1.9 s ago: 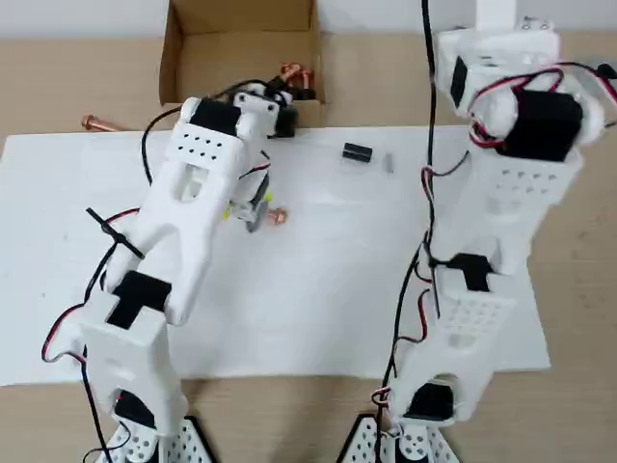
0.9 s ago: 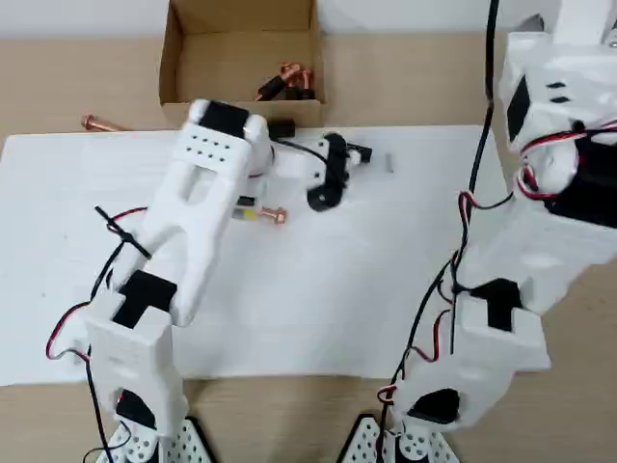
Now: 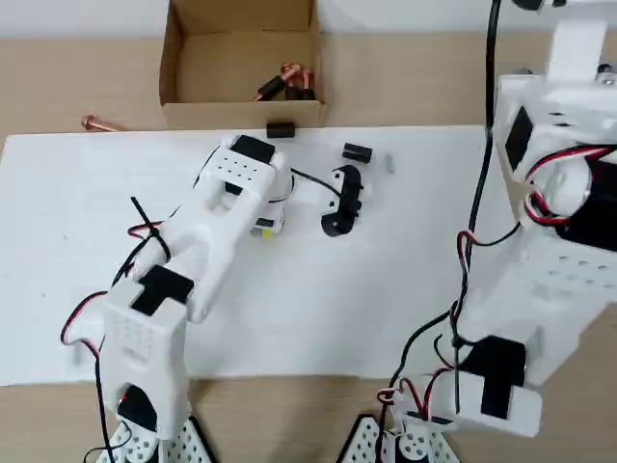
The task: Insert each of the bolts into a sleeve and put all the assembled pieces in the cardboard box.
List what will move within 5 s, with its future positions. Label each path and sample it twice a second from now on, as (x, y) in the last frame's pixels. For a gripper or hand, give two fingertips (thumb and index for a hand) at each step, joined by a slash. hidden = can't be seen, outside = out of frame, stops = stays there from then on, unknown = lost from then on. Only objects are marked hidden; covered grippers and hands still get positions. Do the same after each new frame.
copper bolt: hidden (255, 209) hidden hidden (74, 132) (82, 219) (85, 246) (96, 256) stops
left gripper: (260, 201)/(267, 236) (261, 197)/(270, 224) (269, 181)/(273, 194) (183, 98)/(192, 104) (49, 107)/(60, 101) (57, 202)/(70, 191) (57, 237)/(70, 224) (74, 248)/(87, 237) stops
right gripper: (527, 73)/(572, 73) (530, 77)/(575, 77) (530, 77)/(575, 77) (494, 118)/(530, 119) (398, 134)/(423, 118) (366, 150)/(392, 128) (361, 159)/(385, 133) (357, 163)/(378, 137) (354, 163)/(368, 140) (354, 162)/(364, 143) (348, 142)/(359, 126)

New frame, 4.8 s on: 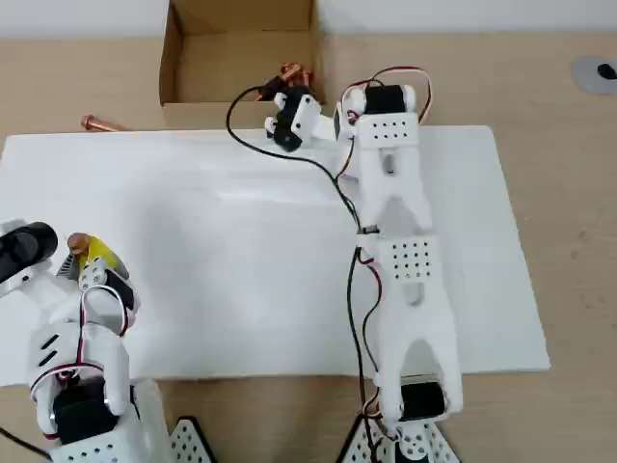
copper bolt: (98, 257) (90, 254) (83, 250) (81, 252) (81, 254) (97, 242) (132, 232) (164, 235) (154, 231) (170, 234) (174, 243)
left gripper: (76, 248)/(89, 236) (67, 244)/(80, 233) (58, 240)/(72, 229) (56, 241)/(71, 231) (54, 241)/(71, 231) (68, 232)/(88, 220) (105, 222)/(129, 213) (140, 222)/(167, 217) (125, 216)/(155, 209) (142, 217)/(170, 209) (152, 232)/(181, 228)
right gripper: (354, 162)/(362, 144) (340, 113)/(353, 99) (326, 63)/(343, 55) (288, 154)/(306, 142) (256, 236)/(273, 222) (217, 261)/(234, 244) (186, 267)/(204, 244) (183, 269)/(202, 245) (181, 269)/(201, 246) (184, 272)/(202, 246) (186, 276)/(202, 250)

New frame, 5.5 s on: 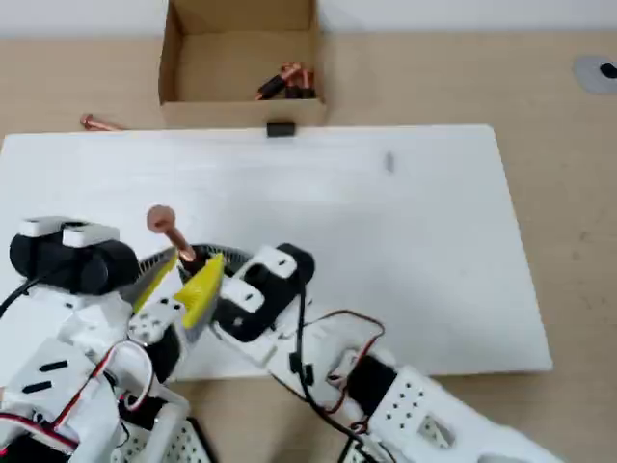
copper bolt: (177, 239) (207, 258) (277, 98) (274, 97) (271, 96) (268, 95) (252, 100) (235, 105) (228, 107) stops
black sleeve: (195, 262) (212, 264) (279, 103) hidden hidden hidden hidden hidden hidden hidden hidden
left gripper: (176, 249)/(221, 254) (149, 242)/(202, 246) (125, 237)/(162, 232) (116, 248)/(152, 242) (107, 259)/(141, 251) (97, 269)/(131, 260) (88, 273)/(122, 262) (78, 277)/(113, 264) (76, 279)/(111, 266) (76, 279)/(110, 265) (71, 290)/(107, 278)
right gripper: (183, 272)/(202, 248) (202, 270)/(217, 245) (261, 104)/(284, 95) (265, 103)/(288, 95) (270, 102)/(292, 95) (274, 100)/(296, 95) (269, 113)/(296, 109) (263, 125)/(295, 123) (266, 135)/(297, 133) (269, 137)/(297, 136) (272, 139)/(297, 137)

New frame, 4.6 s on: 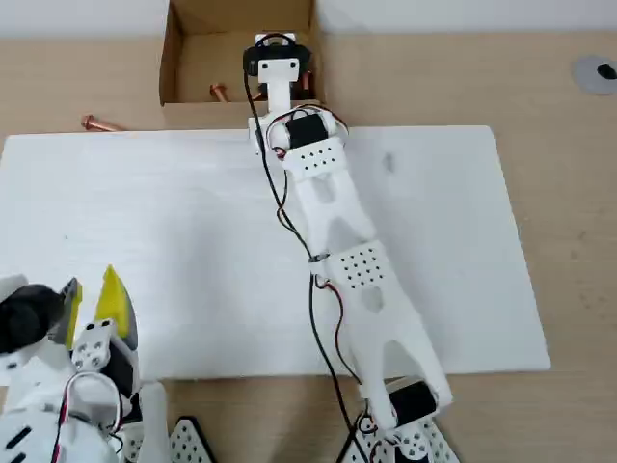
left gripper: (75, 279)/(110, 265) (70, 293)/(106, 281) (65, 298)/(102, 285) (64, 306)/(102, 293) (67, 311)/(103, 298) (67, 312)/(107, 298) (67, 313)/(119, 296) (67, 313)/(119, 296) (55, 316)/(106, 296) stops
right gripper: (269, 137)/(297, 136) (273, 140)/(297, 137) (273, 125)/(297, 122) (262, 161)/(287, 155) (277, 222)/(301, 213) (282, 244)/(306, 232) (287, 244)/(308, 221) (290, 240)/(299, 207) (290, 221)/(300, 189) (290, 202)/(301, 173) (291, 194)/(302, 170)

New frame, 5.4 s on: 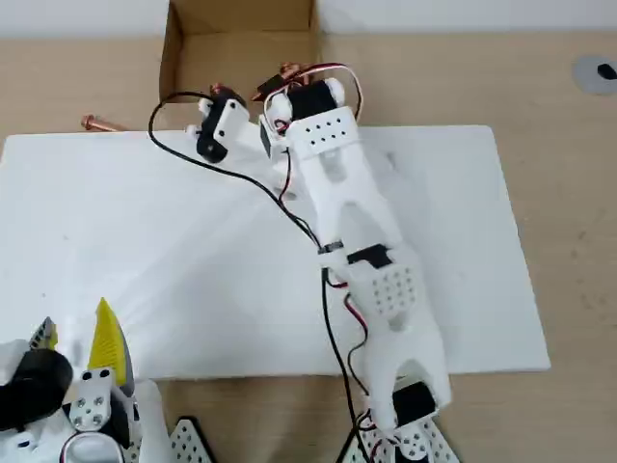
black sleeve: hidden hidden hidden hidden hidden hidden (294, 238) (302, 229) (277, 236) (244, 253) (236, 256)
right gripper: (296, 184)/(309, 162) (298, 213)/(313, 190) (301, 241)/(317, 219) (304, 264)/(320, 241) (309, 261)/(322, 243) (308, 253)/(319, 237) (296, 248)/(308, 232) (295, 239)/(311, 222) (268, 245)/(287, 229) (235, 262)/(254, 245) (226, 266)/(246, 248)

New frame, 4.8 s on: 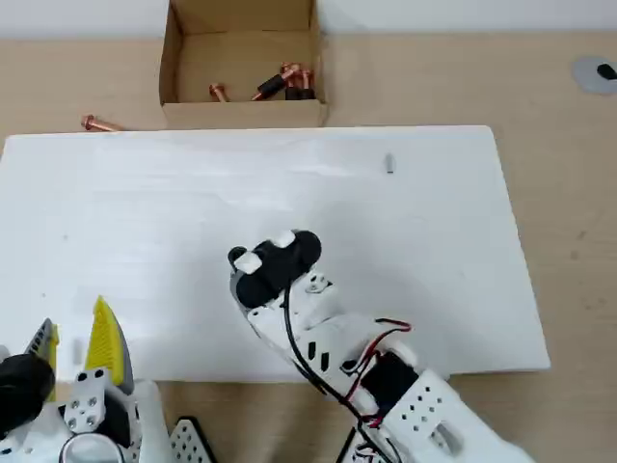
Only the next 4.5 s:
black sleeve: (240, 259) (237, 260) (242, 273) (246, 281) stops
copper bolt: (113, 128) (113, 128) (113, 128) (113, 128) (113, 128) (113, 128) (113, 128) (111, 119) (127, 140) (156, 194)
left gripper: (50, 318)/(100, 295) (51, 310)/(100, 289) (51, 311)/(100, 289) (50, 314)/(99, 292) (49, 316)/(87, 299) (49, 316)/(64, 310) stops
right gripper: (231, 268)/(250, 252) (227, 269)/(246, 251) (234, 281)/(252, 264) (238, 288)/(255, 273) stops
human hand: outside outside outside outside outside outside (32, 149)/(41, 129) (93, 124)/(100, 116) (90, 147)/(91, 129) (97, 185)/(93, 162)

